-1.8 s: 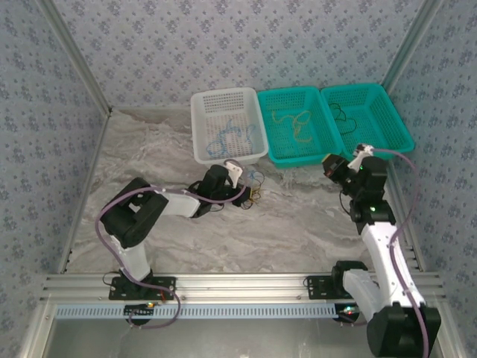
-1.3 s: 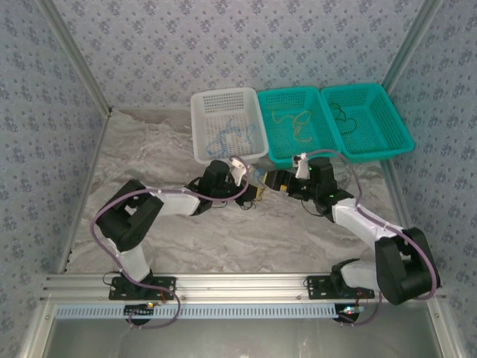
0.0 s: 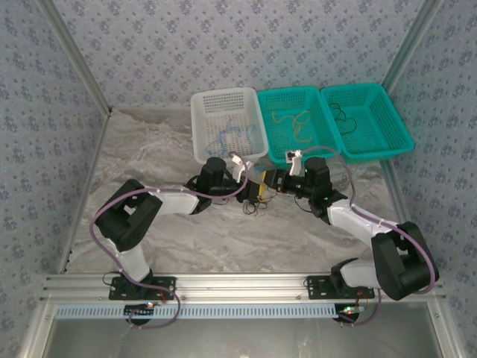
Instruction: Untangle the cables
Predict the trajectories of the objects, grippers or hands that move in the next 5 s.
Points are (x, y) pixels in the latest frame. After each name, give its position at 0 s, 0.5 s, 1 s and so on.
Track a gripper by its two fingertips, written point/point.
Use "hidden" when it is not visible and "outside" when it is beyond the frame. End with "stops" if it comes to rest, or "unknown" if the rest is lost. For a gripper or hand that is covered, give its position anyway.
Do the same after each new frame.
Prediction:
blue cable: (259, 171) (260, 171) (277, 159) (291, 152) (287, 158) (281, 157) (280, 158) (279, 158) (282, 157) (297, 157) (320, 157)
yellow cable: (262, 196) (262, 195) (267, 177) (276, 172) (276, 173) (276, 172) (275, 172) (276, 175) (275, 173) (259, 174) (236, 181)
robot's left gripper: (264, 188)/(264, 188) (263, 187)/(265, 189) (260, 193)/(261, 194) (251, 191)/(256, 193) (260, 174)/(266, 177) (266, 175)/(270, 181) (268, 175)/(273, 183) (269, 170)/(273, 178) (272, 174)/(273, 177) (264, 182)/(264, 183) (233, 175)/(233, 175)
robot's right gripper: (262, 175)/(266, 176) (264, 176)/(264, 176) (275, 164)/(275, 164) (295, 158)/(295, 158) (286, 166)/(286, 166) (281, 162)/(281, 162) (280, 163)/(280, 163) (279, 164)/(279, 164) (280, 161)/(280, 161) (306, 159)/(306, 159) (323, 161)/(323, 161)

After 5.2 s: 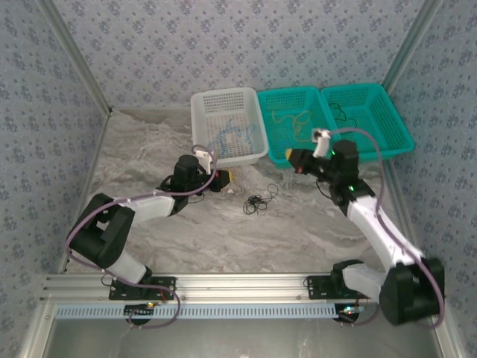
blue cable: (287, 151) (234, 134) (227, 134) stops
yellow cable: (235, 181) (237, 178) (246, 167) (249, 165) (264, 153) (292, 138) (287, 144) stops
robot's left gripper: (231, 175)/(231, 175) (237, 175)/(237, 175) (245, 169)/(245, 169) (248, 169)/(248, 169) (239, 162)/(253, 168) (225, 164)/(246, 166) (232, 169)/(255, 172) (235, 178)/(258, 179) (247, 189)/(268, 193) (256, 188)/(274, 194) (265, 194)/(273, 198)
robot's right gripper: (288, 152)/(288, 152) (237, 133)/(253, 134) (248, 165)/(258, 160) (252, 167)/(253, 167) (282, 147)/(282, 147) (298, 125)/(321, 132) (322, 152)/(347, 163) (322, 170)/(344, 183) (314, 169)/(334, 181) (299, 173)/(321, 183) (292, 173)/(315, 181)

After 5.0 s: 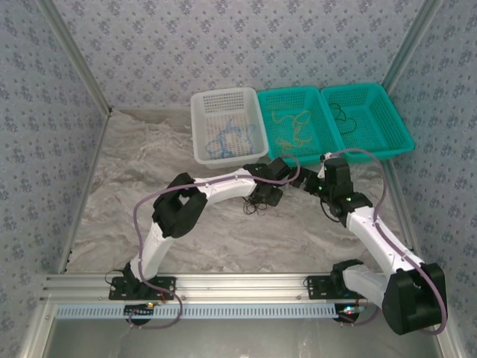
black cable: (262, 200) (262, 201) (263, 196) (264, 183) (266, 176) (266, 175) (266, 174) (267, 176) (264, 180) (252, 187) (245, 191)
black cable: (256, 204) (256, 206) (260, 200) (263, 187) (265, 180) (266, 178) (267, 178) (268, 181) (270, 184) (271, 188) (275, 192)
robot's left gripper: (264, 194)/(274, 199) (269, 195)/(269, 195) (270, 188)/(271, 188) (272, 173)/(273, 173) (273, 159)/(273, 159) (273, 159)/(273, 159) (271, 160)/(271, 160) (267, 160)/(267, 160) (257, 165)/(257, 165) (238, 169)/(238, 168) (219, 187)/(219, 187)
robot's right gripper: (293, 174)/(315, 182) (289, 175)/(312, 181) (282, 174)/(304, 180) (270, 177)/(286, 183) (267, 180)/(281, 183) (265, 173)/(274, 175) (274, 173)/(274, 173) (275, 174)/(275, 174) (277, 177)/(277, 177) (290, 179)/(290, 179) (313, 198)/(313, 198)

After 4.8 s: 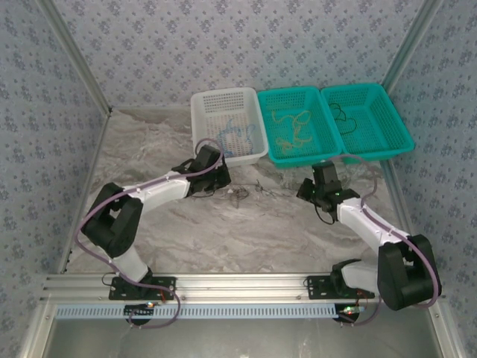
black cable: (244, 192) (247, 190) (249, 188) (250, 185) (253, 180) (270, 173) (274, 171) (279, 166) (297, 155) (315, 144) (347, 132)
black cable: (272, 191) (281, 195) (290, 198) (297, 201) stops
robot's left gripper: (227, 179)/(227, 179) (224, 187)/(225, 187) (243, 183)/(244, 183) (251, 170)/(251, 170) (255, 167)/(256, 167) (233, 168)/(251, 168) (247, 178)/(261, 180) (266, 176)/(276, 177) (263, 184)/(263, 184) (250, 191)/(257, 191) (251, 193)/(269, 194)
robot's right gripper: (304, 189)/(304, 189) (303, 195)/(304, 195) (276, 190)/(298, 192) (256, 185)/(274, 182) (251, 175)/(257, 173) (269, 164)/(269, 164) (277, 164)/(277, 164) (272, 162)/(272, 162) (299, 147)/(299, 147) (335, 128)/(335, 128) (372, 111)/(372, 111)

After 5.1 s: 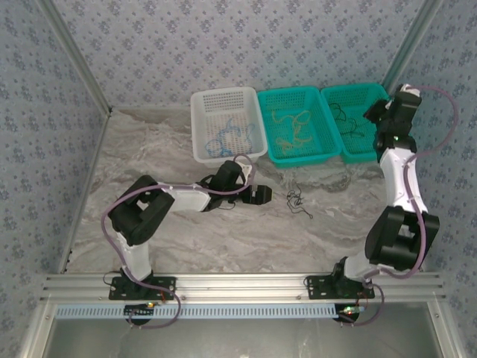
black cable: (354, 130) (365, 145) stops
black cable: (297, 201) (297, 201) (297, 201) (297, 201) (297, 201) (297, 203) (292, 195) (284, 189) (275, 183) (266, 176) (260, 178)
robot's left gripper: (253, 193)/(271, 195) (256, 194)/(274, 197) (253, 184)/(273, 186) (241, 176)/(263, 177) (234, 174)/(256, 174) (234, 174)/(257, 174) (238, 176)/(259, 176) (250, 181)/(263, 185) (254, 182)/(261, 189) (259, 183)/(261, 185) (258, 177)/(258, 177)
robot's right gripper: (380, 104)/(380, 104) (373, 111)/(397, 122) (358, 125)/(384, 139) (320, 164)/(346, 174) (293, 192)/(315, 197) (292, 196)/(305, 199) (293, 197)/(293, 197) (278, 185)/(278, 185) (273, 178)/(273, 178) stops

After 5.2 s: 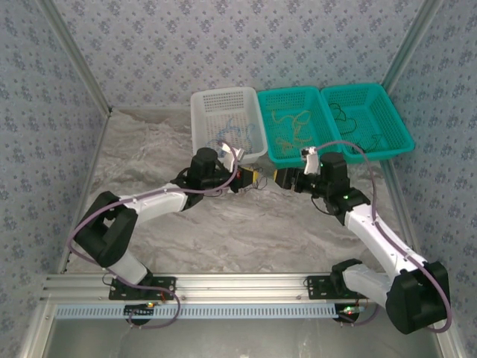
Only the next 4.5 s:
black cable: (258, 179) (260, 176) (262, 177) (268, 171) (276, 173) (286, 186) (281, 189) (274, 189) (278, 183) (282, 177)
robot's left gripper: (257, 174)/(257, 175) (258, 171)/(258, 171) (259, 172)/(259, 172) (235, 162)/(235, 162) (247, 166)/(247, 166) (261, 190)/(271, 197) (269, 183)/(277, 189) (272, 183)/(276, 186) (274, 186)/(277, 187) (257, 175)/(257, 175)
robot's right gripper: (275, 174)/(286, 175) (269, 173)/(280, 176) (266, 179)/(269, 181) (306, 174)/(306, 174) (309, 166)/(309, 166) (291, 164)/(291, 164) (286, 169)/(286, 169) (285, 169)/(285, 169) (286, 168)/(286, 168) (320, 168)/(320, 168)

